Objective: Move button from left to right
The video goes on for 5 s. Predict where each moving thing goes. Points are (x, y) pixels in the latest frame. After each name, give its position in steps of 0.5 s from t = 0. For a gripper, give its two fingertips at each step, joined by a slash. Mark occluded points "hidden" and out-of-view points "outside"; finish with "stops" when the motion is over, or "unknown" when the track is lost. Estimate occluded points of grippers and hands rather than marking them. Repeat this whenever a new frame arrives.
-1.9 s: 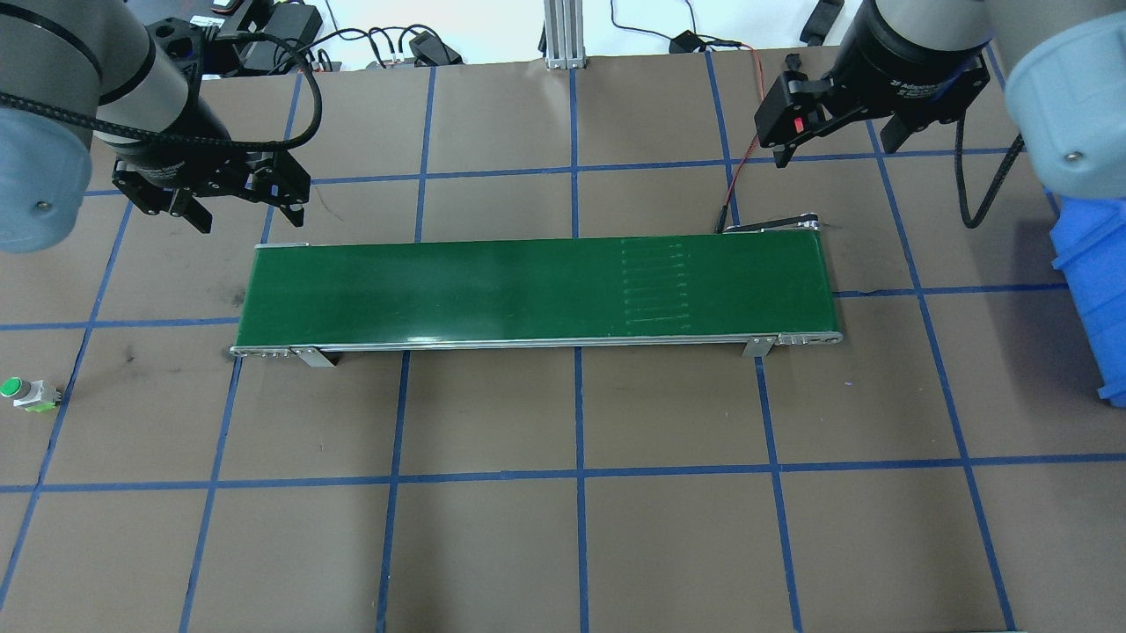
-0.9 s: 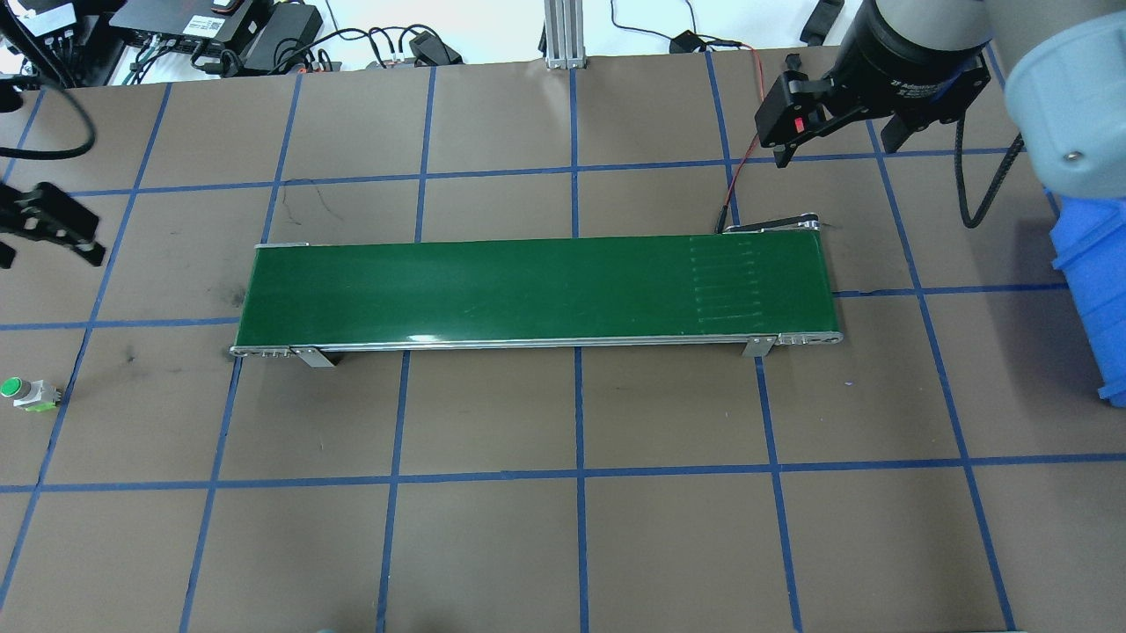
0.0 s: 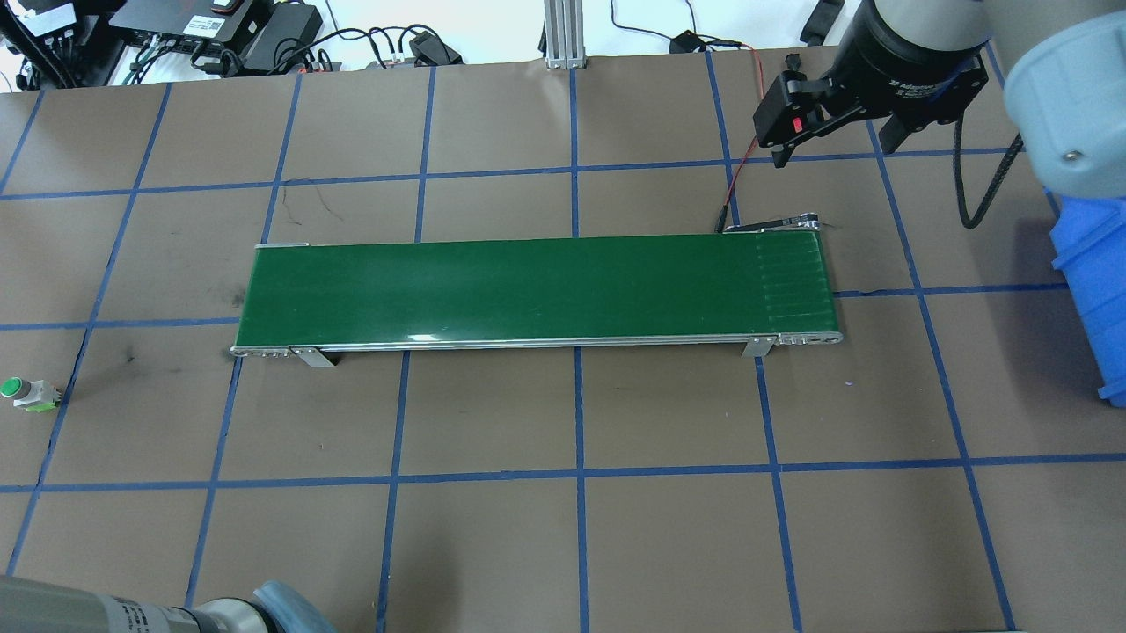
green push button switch: (32, 394) (32, 394) (32, 394) (30, 394) (15, 392) (6, 339) (128, 267) (209, 265) (238, 275) (271, 281) (307, 280)
robot's left gripper: outside outside/(8, 362) outside/(47, 380) (34, 400)/(34, 400) (19, 396)/(19, 396) outside (141, 265)/(141, 265) (220, 271)/(220, 271) (244, 284)/(264, 281) (223, 287)/(283, 276) (247, 268)/(314, 254)

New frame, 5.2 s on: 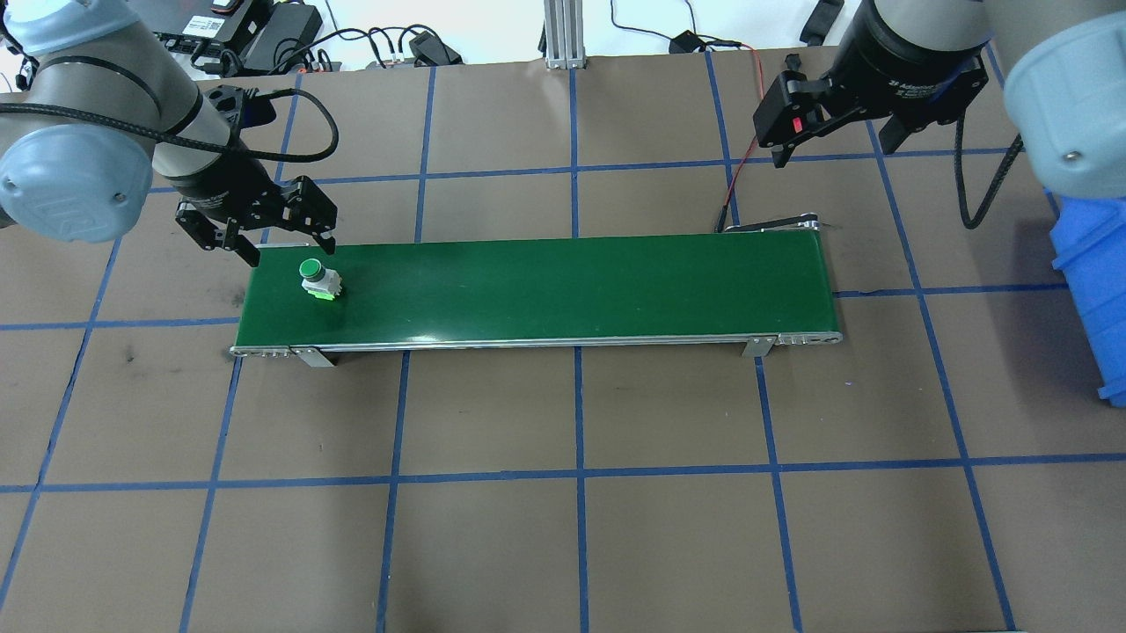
green push button switch: (320, 280) (360, 279) (397, 278) (434, 276) (470, 276) (509, 274) (548, 273) (583, 272) (622, 270) (661, 269) (699, 268)
robot's left gripper: (260, 260)/(331, 249) (284, 256)/(356, 245) (283, 257)/(354, 245) (281, 255)/(352, 245) (279, 255)/(350, 247) stops
robot's right gripper: (779, 157)/(880, 146) (779, 157)/(880, 146) (778, 158)/(879, 146) (774, 161)/(873, 150) (754, 192)/(843, 183) (735, 218)/(812, 209) (727, 229)/(799, 221) (725, 228)/(798, 223) (698, 225)/(770, 227) (684, 229)/(754, 235) (684, 249)/(748, 256)

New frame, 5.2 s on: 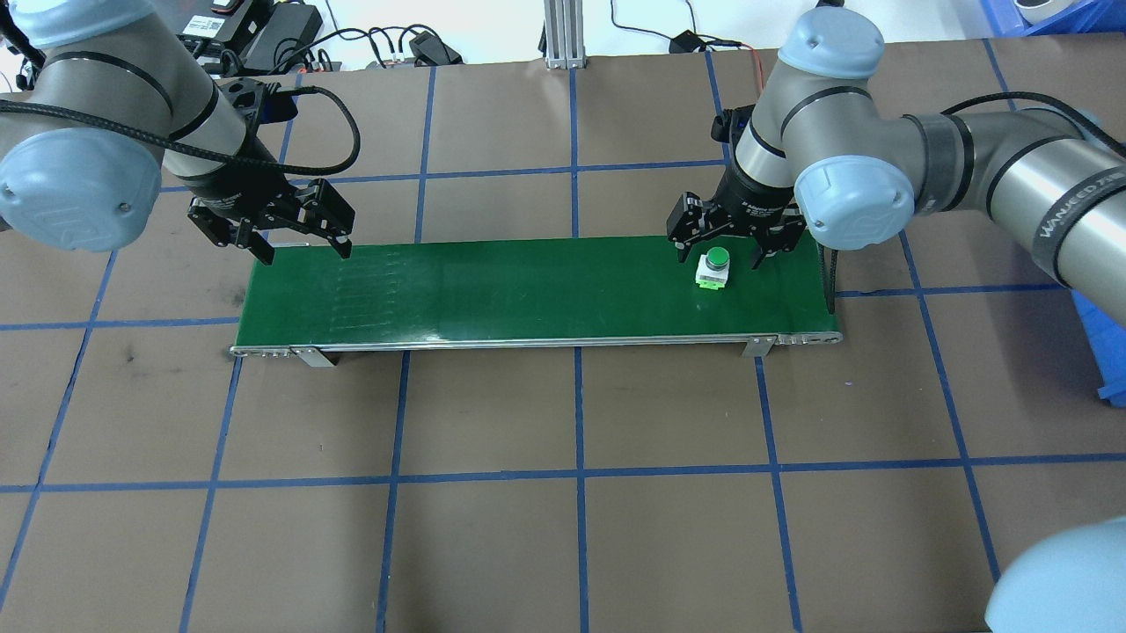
green push button switch: (713, 267) (752, 263) (816, 242) (973, 203) (1107, 206) hidden hidden hidden hidden hidden hidden
robot's right gripper: (691, 261)/(738, 266) (743, 267)/(750, 268) (796, 242)/(804, 243) (953, 197)/(962, 195) outside outside outside outside outside outside outside

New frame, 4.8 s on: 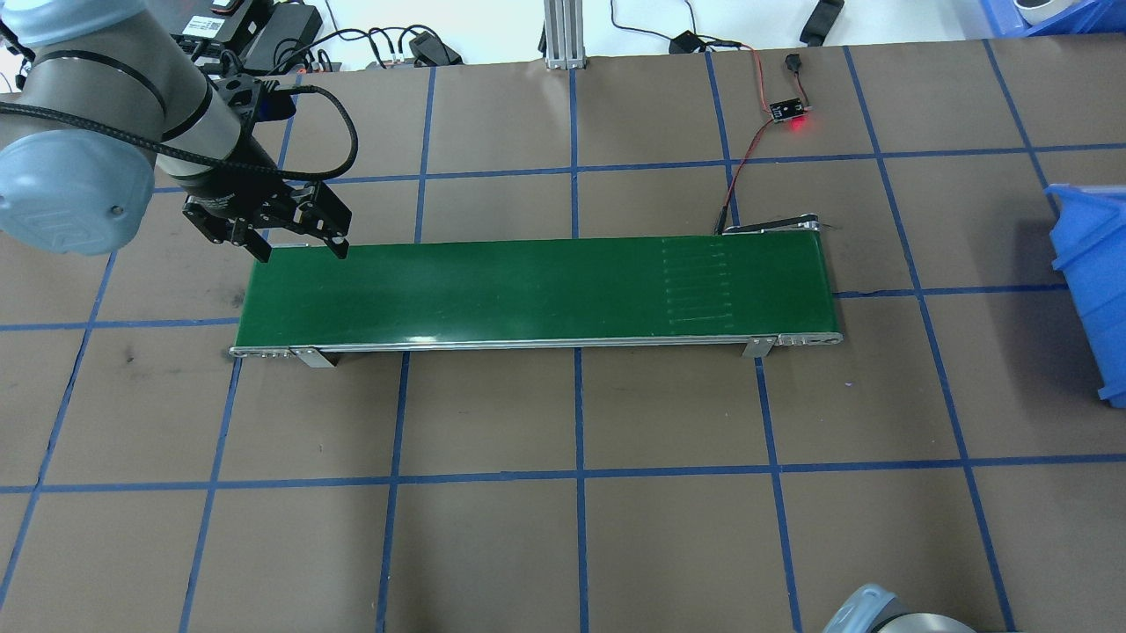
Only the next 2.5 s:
robot's left gripper: (271, 256)/(343, 252) (271, 256)/(343, 252) (270, 256)/(342, 251) (263, 250)/(336, 246) (215, 240)/(297, 240) (200, 240)/(286, 240)
robot's right gripper: outside outside (966, 159)/(1073, 137) (804, 186)/(911, 179) (781, 196)/(887, 191) (783, 197)/(888, 190)

